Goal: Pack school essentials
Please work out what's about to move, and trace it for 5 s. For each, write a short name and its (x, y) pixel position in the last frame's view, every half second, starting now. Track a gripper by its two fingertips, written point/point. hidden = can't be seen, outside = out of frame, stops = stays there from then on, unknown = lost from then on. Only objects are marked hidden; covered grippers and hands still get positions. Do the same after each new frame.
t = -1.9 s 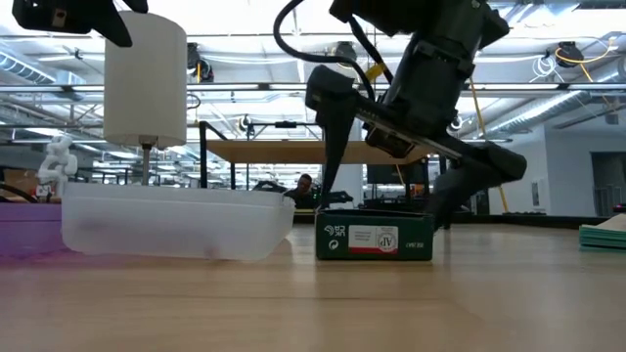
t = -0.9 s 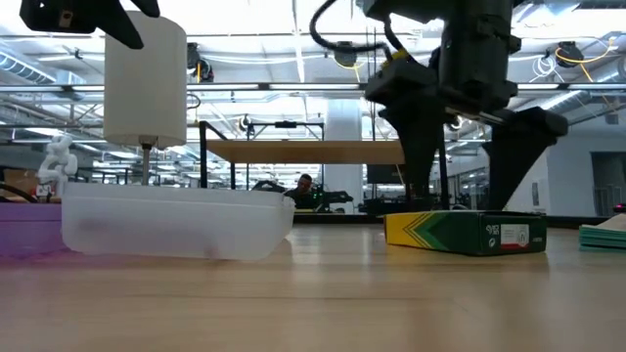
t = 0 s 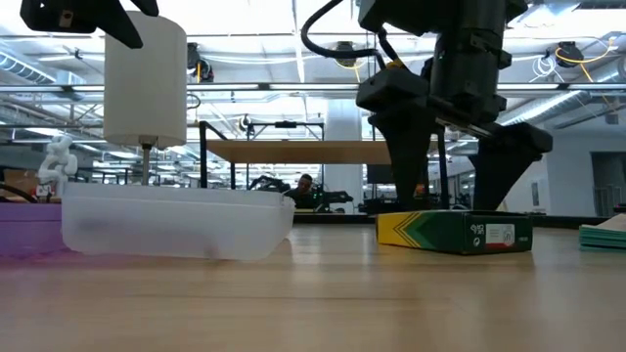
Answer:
green and yellow crayon box: (454, 233) (452, 233) (457, 231) (368, 122) (297, 54) (252, 69) (245, 147) (239, 187) (238, 195) stops
robot's left gripper: (137, 48)/(152, 19) (134, 48)/(148, 18) (136, 48)/(151, 19) (142, 50)/(157, 21) (151, 53)/(167, 27) (147, 46)/(163, 19) (129, 35)/(144, 9) (134, 35)/(149, 9) (134, 37)/(148, 11) (135, 38)/(146, 13) (140, 31)/(152, 4)
robot's right gripper: (406, 218)/(478, 235) (411, 251)/(480, 261) (428, 257)/(476, 261) (353, 142)/(401, 181) (267, 47)/(304, 105) (244, 60)/(269, 110) (222, 158)/(263, 207) (224, 162)/(272, 217) (222, 137)/(271, 198) (303, 59)/(352, 123) (497, 82)/(535, 114)

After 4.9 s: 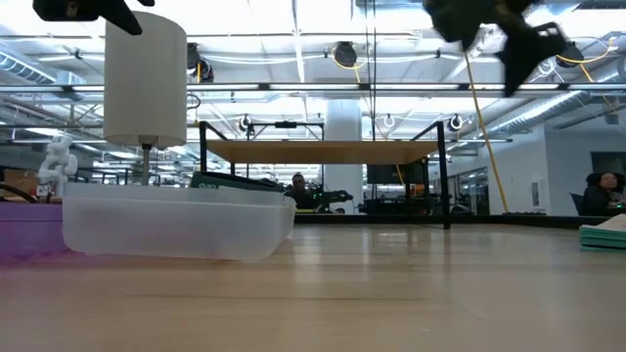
teal sticky note pad: (614, 236) (614, 236) (614, 236) (614, 236) (607, 237) (595, 235) (568, 230) (533, 216) (524, 206) (528, 207) (529, 232)
robot's left gripper: (138, 34)/(149, 8) (146, 19)/outside outside outside outside outside (442, 1)/outside (434, 12)/outside (430, 17)/outside (432, 61)/(470, 18) (447, 145)/(500, 97)
robot's right gripper: (466, 69)/(508, 108) (586, 163)/(621, 190) (624, 231)/outside outside outside outside (615, 274)/(615, 274) (538, 205)/(538, 206) (528, 185)/(528, 185) (529, 165)/(529, 165) (537, 188)/(539, 194)

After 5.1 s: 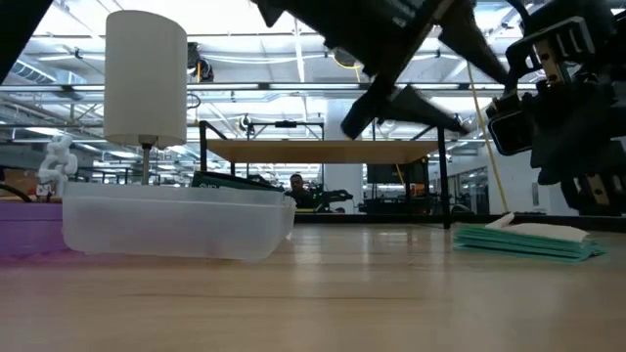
teal sticky note pad: (528, 241) (528, 241) (528, 241) (528, 241) (528, 241) (528, 241) (528, 239) (528, 238) (542, 230) (556, 223) (569, 215)
robot's left gripper: (467, 127)/(510, 84) (473, 152)/(484, 142) (425, 227)/(466, 195) (429, 246)/(477, 209) (433, 251)/(486, 213) (436, 252)/(483, 218) (448, 246)/(483, 221) (446, 248)/(485, 219) (451, 246)/(499, 208) (470, 231)/(488, 217) (506, 199)/(511, 194)
robot's right gripper: (533, 185)/(539, 197) (588, 214)/(609, 240) (605, 190)/(622, 219) (615, 195)/outside (614, 195)/outside (597, 194)/(613, 215) (575, 240)/(576, 241) (593, 286)/(593, 286) (597, 297)/(597, 297) (595, 296)/(595, 296) (574, 228)/(579, 235)

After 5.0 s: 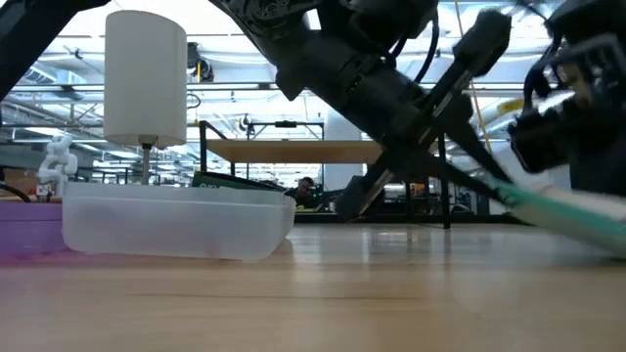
robot's left gripper: (506, 199)/(511, 194) (544, 19)/(547, 11) outside outside outside outside outside outside outside outside outside
robot's right gripper: (574, 228)/(579, 235) (594, 29)/(602, 80) outside outside outside outside outside outside outside outside outside

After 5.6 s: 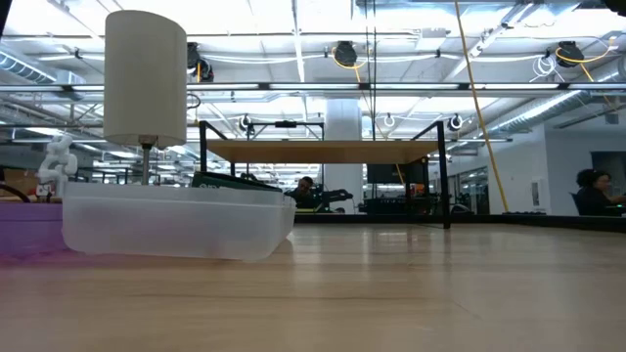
teal sticky note pad: hidden hidden hidden hidden hidden hidden (291, 6) (243, 82) (226, 150) (203, 183) (202, 193)
robot's left gripper: outside outside outside outside outside outside outside (199, 68)/(200, 64) (205, 128)/(206, 125) (182, 165)/(183, 162) (175, 178)/(189, 150)

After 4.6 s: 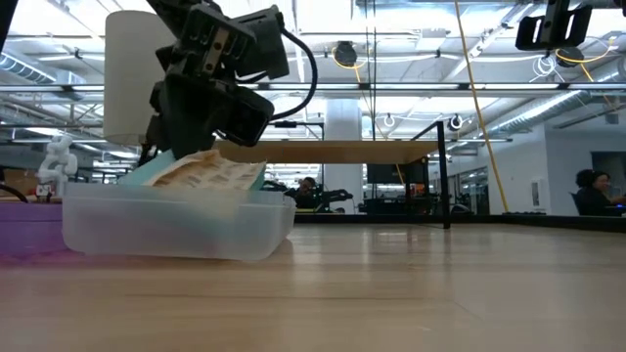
teal sticky note pad: (196, 190) (203, 194) (210, 205) (210, 205) (210, 205) (210, 205) (210, 205) (210, 205) (210, 205) (233, 207) (238, 207)
clear plastic container: (178, 222) (178, 222) (178, 222) (178, 222) (178, 222) (178, 222) (178, 222) (178, 222) (178, 222) (198, 225) (201, 227)
purple plastic lid: (29, 230) (29, 230) (29, 230) (29, 230) (29, 230) (29, 230) (29, 230) (29, 230) (29, 230) (42, 222) (55, 199)
robot's left gripper: (177, 169)/(180, 163) (176, 169)/(194, 131) (207, 91)/(226, 44) outside (110, 45)/(110, 44) (55, 124)/(72, 117) (30, 153)/(77, 143) (17, 184)/(65, 182) (22, 224)/(67, 219) (62, 208)/(71, 206) (73, 165)/(76, 164)
robot's right gripper: outside outside outside outside outside outside outside outside outside outside (429, 53)/(429, 53)

